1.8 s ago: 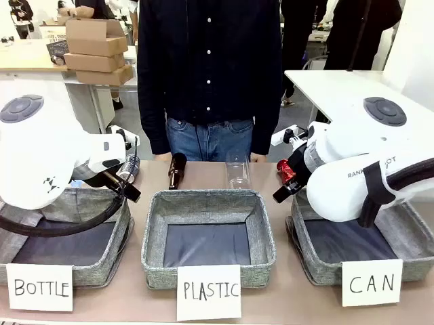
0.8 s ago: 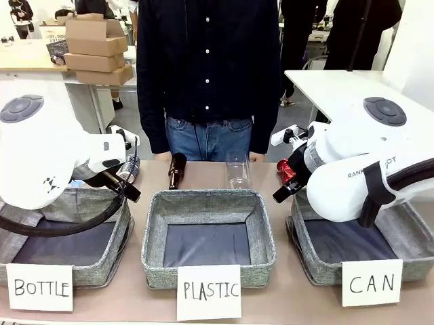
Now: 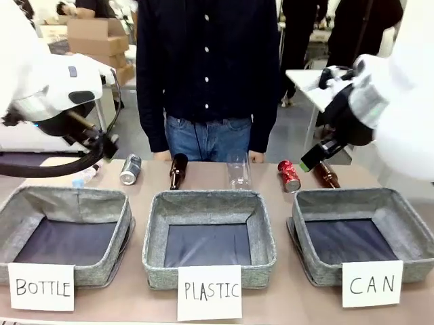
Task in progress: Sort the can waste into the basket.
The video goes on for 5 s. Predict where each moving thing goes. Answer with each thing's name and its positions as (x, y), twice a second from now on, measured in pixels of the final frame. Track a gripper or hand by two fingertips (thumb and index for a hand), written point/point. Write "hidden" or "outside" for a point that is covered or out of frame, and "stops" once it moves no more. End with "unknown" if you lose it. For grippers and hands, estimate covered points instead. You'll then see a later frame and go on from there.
brown glass bottle: (177, 171) (177, 171) (177, 171) (177, 171) (177, 171) (185, 150) (192, 2) (176, 11) (80, 198) (71, 239) (78, 241)
hand on the left: (170, 162)/(164, 169) (170, 162)/(164, 169) (171, 160)/(165, 166) (178, 152)/(173, 159) (190, 165)/(175, 169) (193, 149)/(178, 155) (198, 5)/(183, 0) (190, 15)/(176, 15) (97, 195)/(63, 202) (141, 143)/(131, 151) (160, 154)/(155, 160)
hand on the right: (250, 161)/(255, 168) (248, 161)/(253, 168) (247, 160)/(252, 167) (246, 160)/(252, 167) (246, 160)/(252, 167) (245, 160)/(251, 167) (244, 161)/(249, 168) (245, 162)/(250, 169) (245, 159)/(250, 164) (243, 160)/(249, 165) (236, 159)/(241, 165)
robot's left gripper: (107, 160)/(73, 143) (107, 165)/(74, 147) (65, 144)/(64, 148) outside/(24, 113) (10, 93)/(35, 122) stops
robot's right gripper: (328, 149)/(300, 165) (335, 147)/(306, 162) (362, 134)/(351, 114) (416, 105)/(433, 56) (418, 107)/outside (411, 115)/(420, 68) (339, 153)/(314, 139) (328, 164)/(302, 154) (314, 159)/(289, 158) (299, 170)/(277, 172) (292, 180)/(279, 181)

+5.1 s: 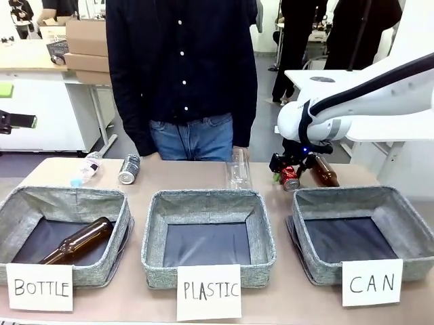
crumpled red can: (288, 175) (291, 174) (291, 168) (294, 157) (323, 172) (353, 186) (383, 200) (354, 235) (356, 240) stops
large clear plastic bottle: (238, 174) (238, 174) (238, 174) (238, 174) (228, 118) (217, 63) (207, 7) (199, 83) (205, 212) (207, 239) (207, 239)
hand on the left: (161, 162)/(155, 168) (144, 163)/(139, 170) (159, 162)/(153, 169) (172, 160)/(166, 167) (171, 161)/(166, 167) (171, 161)/(165, 167) (170, 161)/(165, 167) (166, 161)/(160, 167) (164, 159)/(158, 166) (160, 160)/(154, 167) (156, 161)/(150, 168)
hand on the right: (234, 159)/(239, 165) (233, 160)/(238, 166) (235, 160)/(240, 166) (236, 153)/(244, 160) (223, 103)/(234, 107) (211, 53)/(223, 54) (198, 3)/(212, 1) (204, 61)/(191, 90) (197, 207)/(214, 227) (210, 211)/(228, 222) (227, 174)/(236, 180)
robot's right gripper: (294, 179)/(278, 180) (292, 181)/(282, 182) (288, 181)/(286, 181) (289, 173)/(288, 173) (338, 176)/(336, 176) (386, 219)/(384, 221) (383, 212)/(377, 218) (382, 198)/(369, 205) (366, 186)/(352, 187) (351, 124)/(356, 93) (348, 127)/(351, 96)

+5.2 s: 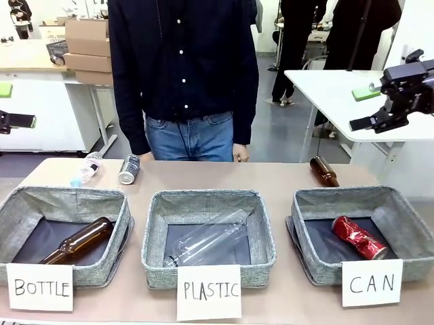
brown glass bottle: (325, 173) (325, 173) (325, 173) (325, 173) (325, 173) (281, 110) (237, 48) (212, 12) stops
black and silver can: (130, 169) (130, 169) (130, 169) (130, 169) (130, 169) (130, 169) (130, 169) (130, 169) (128, 169) (127, 167) (122, 160)
hand on the left: (154, 161)/(148, 168) (156, 161)/(150, 168) (158, 161)/(152, 167) (164, 160)/(158, 167) (172, 160)/(166, 167) stops
hand on the right: (235, 160)/(239, 164) (234, 160)/(239, 165) (233, 160)/(238, 166) (270, 169)/(282, 172) (316, 180)/(337, 179) (273, 112)/(285, 114) (231, 43)/(233, 49) (208, 2)/(204, 12) stops
robot's left gripper: (7, 92)/(32, 120) (7, 92)/(32, 120) (22, 96)/(36, 121) (98, 125)/(73, 133) (108, 145)/(82, 151) (121, 158)/(94, 162) (138, 166)/(113, 168) (138, 173)/(113, 174) (135, 176)/(119, 176) (133, 176)/(122, 177) (131, 171)/(122, 171)

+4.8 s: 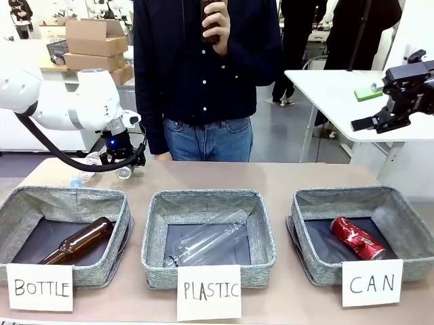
crumpled red can: (357, 239) (357, 239) (357, 239) (357, 239) (357, 239) (357, 239) (357, 239) (357, 239) (362, 238) (366, 236) (366, 236)
black and silver can: (126, 165) (115, 152) (71, 197) (99, 191) (237, 173) (320, 186) (340, 188) (344, 203) (341, 238) (340, 245) (340, 245)
robot's left gripper: (132, 175)/(123, 176) (128, 158)/(119, 159) (70, 230)/(69, 223) (91, 216)/(90, 209) (240, 192)/(240, 180) (334, 198)/(330, 187) (341, 202)/(337, 192) (345, 215)/(339, 201) (341, 217)/(333, 196) (329, 217)/(318, 199) (271, 147)/(246, 148)
robot's right gripper: (351, 127)/(354, 96) (351, 126)/(354, 96) (351, 126)/(355, 96) (352, 123)/(355, 93) outside outside outside outside outside outside outside

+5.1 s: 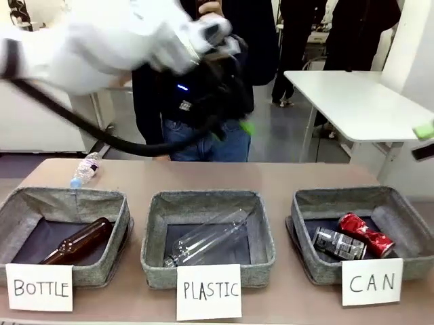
brown glass bottle: (209, 12) (193, 10) (176, 8) (155, 24) (113, 107) (71, 191) (45, 242) stops
small water bottle with blue cap: (87, 170) (87, 170) (87, 170) (87, 170) (87, 170) (87, 170) (87, 170) (87, 170) (101, 151) (173, 57) (195, 67)
hand on the left: (170, 162)/(164, 168) (165, 105)/(167, 111) (161, 48)/(170, 55) (158, 13)/(172, 20) (162, 65)/(169, 73) (166, 118)/(165, 125) (158, 161)/(152, 167) (146, 157)/(139, 164) (139, 121)/(126, 128) (181, 38)/(182, 46) (195, 42)/(197, 52)
hand on the right: (203, 2)/(199, 9) (208, 47)/(208, 56) (213, 92)/(216, 103) (218, 131)/(223, 142) (221, 142)/(227, 150) (225, 153)/(230, 159) (226, 159)/(231, 164) (227, 160)/(233, 165) (232, 161)/(237, 167) (237, 162)/(243, 168) (240, 162)/(245, 168)
robot's left gripper: (247, 131)/(223, 137) (85, 92)/(75, 120) outside (12, 81)/(16, 116) (8, 81)/(12, 116) stops
robot's right gripper: (413, 157)/(415, 133) (344, 150)/(346, 120) (344, 138)/(346, 107) (343, 142)/(344, 110) stops

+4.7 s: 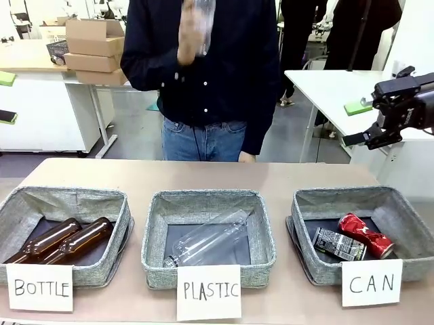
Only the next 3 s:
small water bottle with blue cap: (202, 19) (190, 99) (177, 178) (167, 242) stops
hand on the left: (197, 5)/(204, 14) (193, 66)/(192, 77) (189, 126)/(179, 140) (184, 174)/(168, 189) (173, 169)/(161, 181) (162, 165)/(155, 173) (156, 162)/(151, 169)
hand on the right: (239, 162)/(245, 169) (240, 161)/(245, 168) (240, 161)/(246, 167) (240, 160)/(245, 167) (236, 160)/(242, 166) (232, 160)/(238, 166) (230, 160)/(235, 166)

